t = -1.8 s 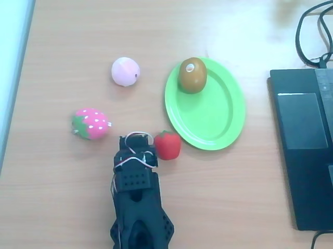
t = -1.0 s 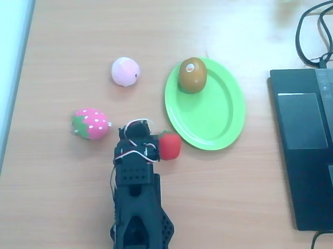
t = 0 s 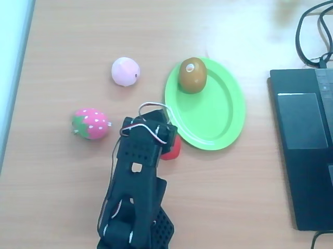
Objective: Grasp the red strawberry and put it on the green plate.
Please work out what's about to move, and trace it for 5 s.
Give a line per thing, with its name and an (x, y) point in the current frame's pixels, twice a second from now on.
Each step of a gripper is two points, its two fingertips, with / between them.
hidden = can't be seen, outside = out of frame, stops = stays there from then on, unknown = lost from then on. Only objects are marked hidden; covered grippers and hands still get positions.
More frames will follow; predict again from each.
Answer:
gripper: (163, 140)/(156, 119) (178, 149)/(170, 116) (176, 159)/(166, 124) (181, 156)/(170, 119) (180, 161)/(169, 126) (179, 162)/(168, 128) (175, 166)/(163, 134) (175, 166)/(164, 136) (175, 165)/(166, 139) (177, 159)/(170, 135) (184, 138)/(181, 113)

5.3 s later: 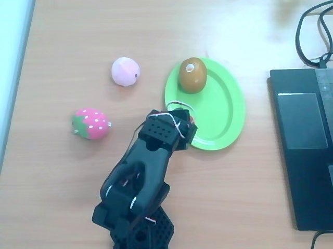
red strawberry: (181, 125) hidden (201, 112) (205, 108) (215, 110) (222, 112) stops
gripper: (184, 137)/(183, 113) (188, 129)/(190, 106) (200, 121)/(205, 100) (203, 119)/(210, 94) (203, 118)/(213, 85) (195, 112)/(202, 77) (170, 92)/(170, 72) (144, 109)/(144, 109) (140, 139)/(140, 139) (137, 148)/(137, 148) (137, 157)/(137, 157)

